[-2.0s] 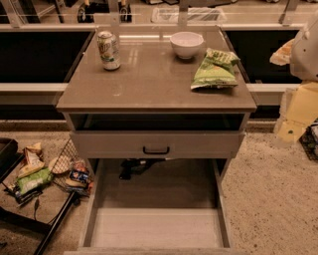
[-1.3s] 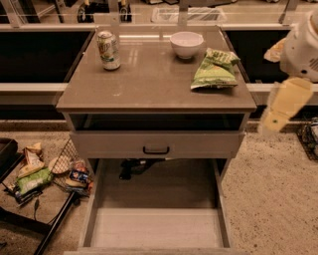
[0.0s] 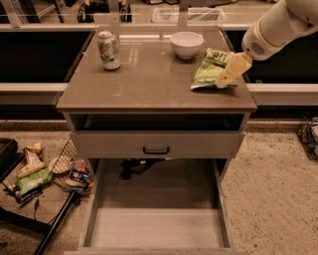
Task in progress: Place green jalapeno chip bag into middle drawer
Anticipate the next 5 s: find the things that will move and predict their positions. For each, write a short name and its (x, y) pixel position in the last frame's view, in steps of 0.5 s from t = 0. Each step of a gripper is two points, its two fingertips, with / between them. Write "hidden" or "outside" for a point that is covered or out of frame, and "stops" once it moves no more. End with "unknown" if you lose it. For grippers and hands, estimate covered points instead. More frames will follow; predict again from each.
robot gripper with yellow fingers: (219, 85)/(242, 42) (212, 88)/(236, 50) (204, 87)/(227, 52) (198, 86)/(219, 56) (197, 85)/(212, 62) (197, 84)/(207, 66) (199, 81)/(205, 69) stops

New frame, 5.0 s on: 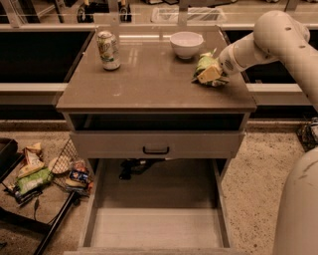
green jalapeno chip bag: (210, 69) (211, 69) (210, 69) (208, 66) (210, 55) (223, 49) (237, 42) (256, 66) (267, 104) (266, 109) (262, 125)
robot gripper with yellow fingers: (199, 81)/(205, 69) (198, 81)/(210, 64) (194, 89)/(217, 56) (195, 81)/(208, 59) (198, 62)/(204, 51) (209, 56)/(215, 45) (220, 49)/(226, 38) (238, 75)/(245, 60) (253, 115)/(260, 95) (252, 121)/(259, 100) (248, 137)/(255, 116)

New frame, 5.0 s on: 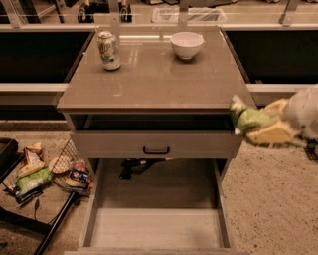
green jalapeno chip bag: (262, 125) (249, 169) (227, 203) (218, 203) (208, 204) (201, 206) (197, 215) stops
robot gripper with yellow fingers: (248, 137)/(255, 116) (238, 180)/(244, 161) (219, 214)/(224, 197) (210, 213)/(215, 197) (201, 212)/(206, 197) (194, 213)/(199, 197) (192, 218)/(198, 195) (207, 228)/(213, 192) (222, 239)/(229, 188) (254, 253)/(255, 194) (279, 253)/(276, 184)

